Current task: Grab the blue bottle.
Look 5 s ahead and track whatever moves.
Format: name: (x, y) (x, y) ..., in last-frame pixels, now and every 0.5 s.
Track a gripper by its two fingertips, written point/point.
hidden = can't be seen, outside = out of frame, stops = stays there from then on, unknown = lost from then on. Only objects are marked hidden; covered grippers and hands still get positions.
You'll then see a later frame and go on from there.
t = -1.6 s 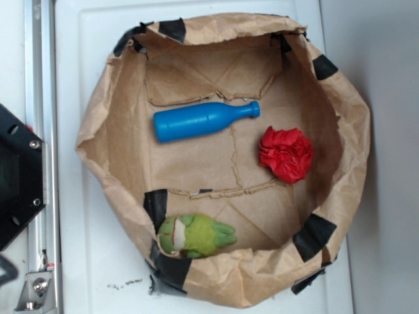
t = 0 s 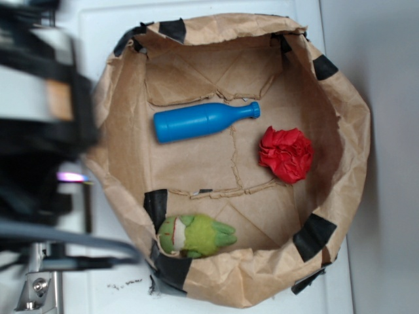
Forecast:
blue plastic bottle: (204, 122) (204, 122) (204, 122) (204, 122) (200, 122) (195, 122) (195, 122) (196, 122) (201, 126) (205, 128) (207, 130)
black robot gripper: outside outside outside (203, 166)/(245, 89) (195, 167)/(231, 90) (185, 161)/(213, 83) (194, 157)/(216, 81) (204, 154)/(220, 82) (205, 154)/(216, 95) (205, 154)/(213, 105) (204, 152)/(211, 108)

